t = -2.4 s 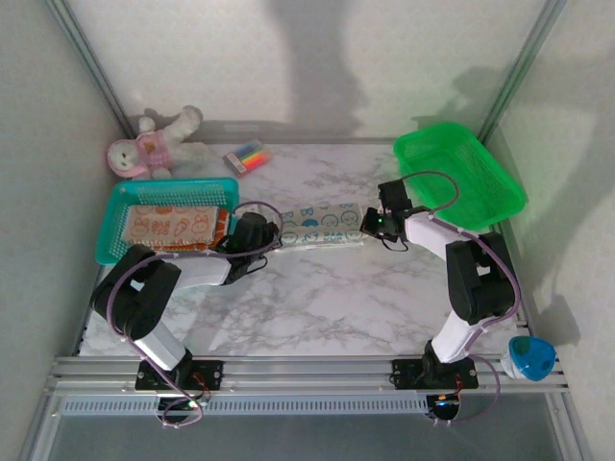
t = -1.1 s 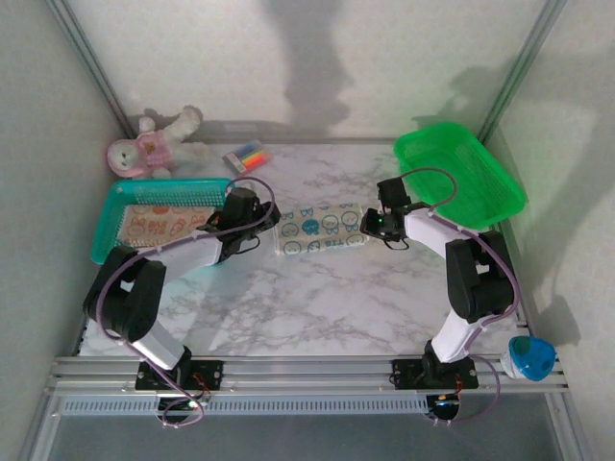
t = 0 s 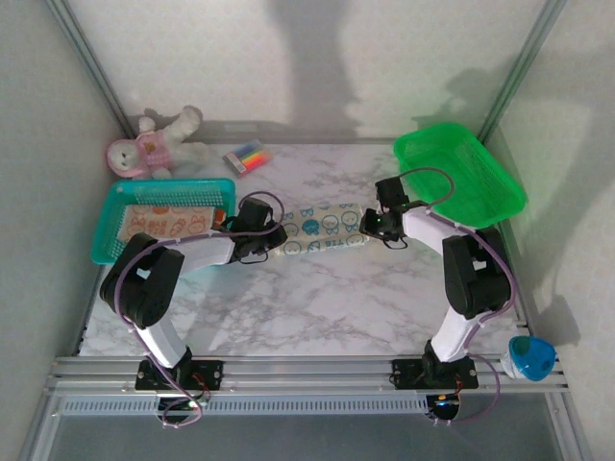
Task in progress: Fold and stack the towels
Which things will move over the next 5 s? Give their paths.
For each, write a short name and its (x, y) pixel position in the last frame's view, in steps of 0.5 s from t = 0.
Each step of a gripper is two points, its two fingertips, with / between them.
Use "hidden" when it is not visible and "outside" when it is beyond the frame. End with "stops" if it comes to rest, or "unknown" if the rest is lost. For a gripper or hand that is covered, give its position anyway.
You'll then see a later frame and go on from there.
cream towel with blue cartoon print: (320, 229) (321, 230) (319, 228) (317, 220) (317, 216) (318, 214) (318, 212) (319, 211) (319, 210) (316, 224) (311, 241)
robot's left gripper: (278, 238)/(283, 235) (281, 241)/(282, 240) (275, 233)/(275, 233) (271, 194)/(271, 194) (270, 181)/(270, 181) (270, 180)/(270, 180) (271, 182)/(273, 182) (271, 178)/(274, 176) (274, 184)/(282, 181) (298, 219)/(303, 217) (292, 252)/(297, 250)
robot's right gripper: (364, 229)/(372, 231) (363, 228)/(364, 228) (365, 224)/(365, 224) (365, 189)/(365, 189) (360, 178)/(360, 178) (361, 178)/(361, 178) (360, 175)/(360, 175) (358, 173)/(358, 173) (357, 176)/(366, 179) (345, 230)/(353, 232) (345, 262)/(353, 264)

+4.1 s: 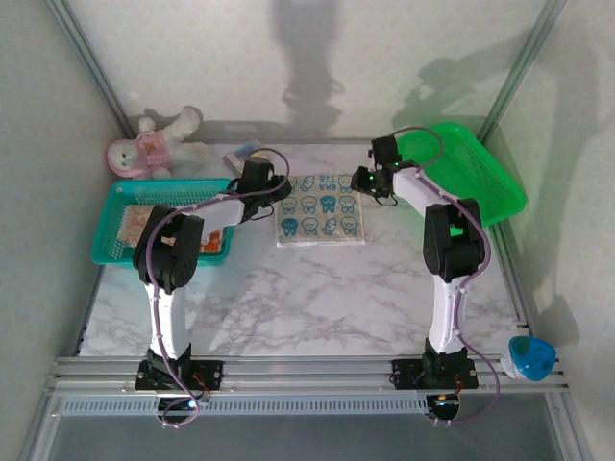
cream towel with blue cartoon print: (319, 210) (315, 228) (310, 245) (308, 252) (308, 252) (308, 252) (310, 252) (316, 252) (322, 252) stops
robot's left gripper: (281, 188)/(288, 185) (297, 224)/(302, 222) (291, 259)/(297, 257) (268, 212)/(276, 206) (267, 209)/(271, 204) (269, 203)/(272, 197) (276, 207)/(280, 202) (286, 227)/(289, 222) (300, 231)/(303, 226) (289, 216)/(292, 209) (287, 220)/(292, 212)
robot's right gripper: (355, 185)/(363, 188) (345, 235)/(353, 236) (346, 270)/(354, 271) (349, 217)/(361, 221) (350, 205)/(357, 210) (345, 209)/(350, 216) (341, 208)/(346, 214) (346, 222)/(351, 228) (359, 220)/(365, 225) (357, 203)/(362, 208) (354, 210)/(359, 216)

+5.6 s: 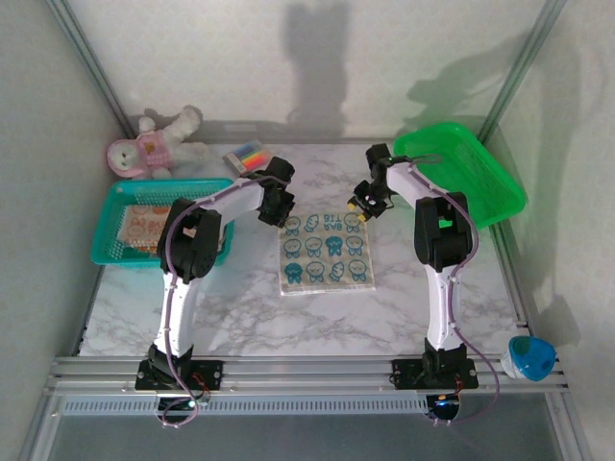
robot's left gripper: (283, 221)/(288, 213) (286, 219)/(286, 218) (286, 218)/(286, 218) (287, 218)/(287, 218) (287, 218)/(287, 218) (288, 218)/(288, 218) (287, 217)/(287, 217) (282, 207)/(282, 207) (281, 210)/(281, 210) (283, 221)/(283, 221) (283, 237)/(283, 237)
robot's right gripper: (353, 210)/(359, 217) (354, 216)/(356, 218) (352, 212)/(358, 219) (356, 209)/(361, 217) (356, 207)/(361, 216) (356, 213)/(358, 216) (356, 213)/(356, 213) (358, 205)/(358, 205) (360, 211)/(360, 211) (361, 221)/(361, 221) (364, 236)/(364, 236)

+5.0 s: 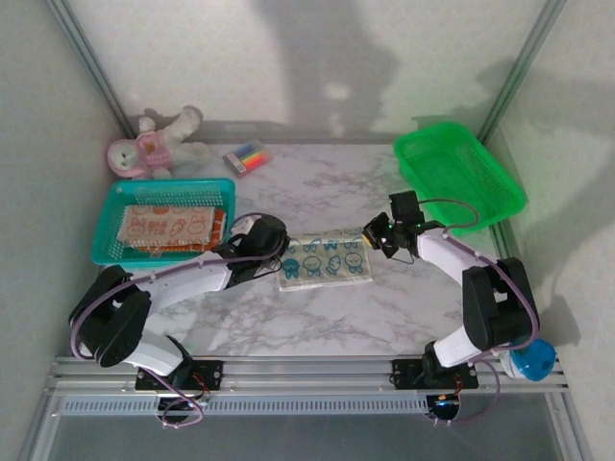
robot's left gripper: (283, 238)/(283, 238) (282, 254)/(282, 254) (282, 264)/(282, 264) (285, 271)/(285, 271) (283, 278)/(283, 278) (276, 285)/(286, 273) (274, 267)/(286, 257) (270, 274)/(287, 267) (271, 278)/(287, 272) (271, 277)/(287, 271) (271, 270)/(287, 266)
robot's right gripper: (364, 236)/(364, 236) (366, 247)/(366, 247) (367, 259)/(367, 259) (369, 266)/(369, 266) (367, 269)/(367, 269) (366, 270)/(374, 279) (362, 256)/(371, 261) (359, 258)/(372, 261) (357, 264)/(370, 267) (348, 268)/(360, 270) (348, 267)/(360, 270)

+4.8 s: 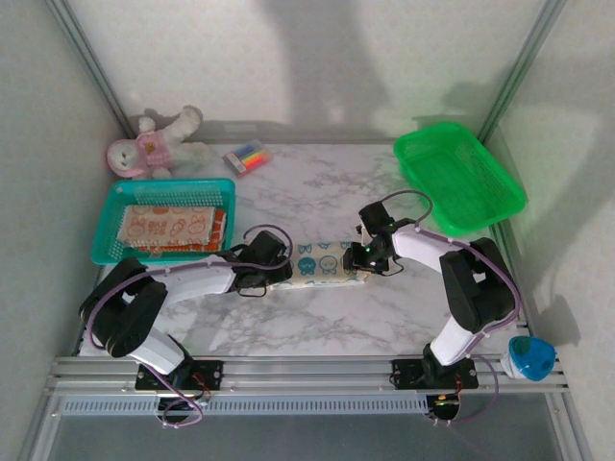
cream towel with blue cartoon print: (318, 265) (318, 265) (318, 265) (316, 262) (309, 256) (293, 247) hidden hidden hidden (211, 223) (207, 223)
robot's left gripper: (268, 274)/(285, 269) (269, 272)/(286, 267) (267, 273)/(284, 269) (276, 270)/(277, 270) (273, 249)/(273, 249) (252, 219)/(252, 219) (217, 188)/(217, 188) (164, 181)/(164, 181) (182, 194)/(182, 194) (192, 196)/(192, 196) (188, 190)/(188, 190)
robot's right gripper: (348, 267)/(360, 270) (348, 268)/(360, 270) (348, 268)/(360, 270) (346, 267)/(359, 269) (351, 249)/(378, 256) (360, 239)/(392, 248) stops

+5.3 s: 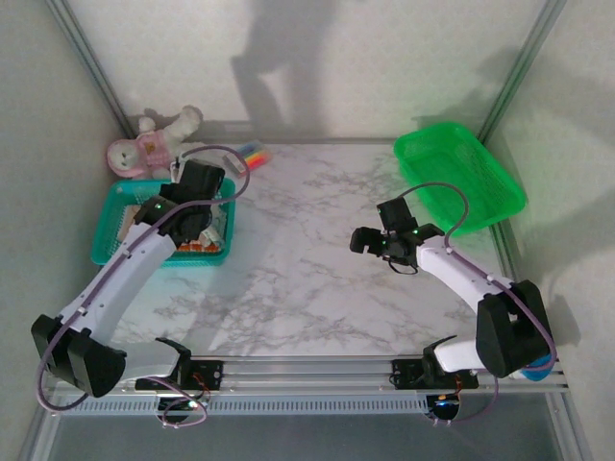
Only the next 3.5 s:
cream towel with blue cartoon print: (202, 224) (193, 224) (184, 223) (175, 222) (170, 223) stops
robot's left gripper: (178, 191)/(178, 191) (164, 193)/(164, 193) (151, 189)/(151, 189) (143, 195)/(143, 195) (142, 203)/(146, 203) (129, 206)/(164, 207) (122, 193)/(159, 174) (131, 264)/(162, 242)
robot's right gripper: (358, 244)/(389, 253) (357, 245)/(388, 253) (354, 245)/(385, 253) (353, 244)/(383, 252) (353, 244)/(383, 252) (354, 243)/(384, 252) (363, 231)/(394, 240) (402, 230)/(438, 234)

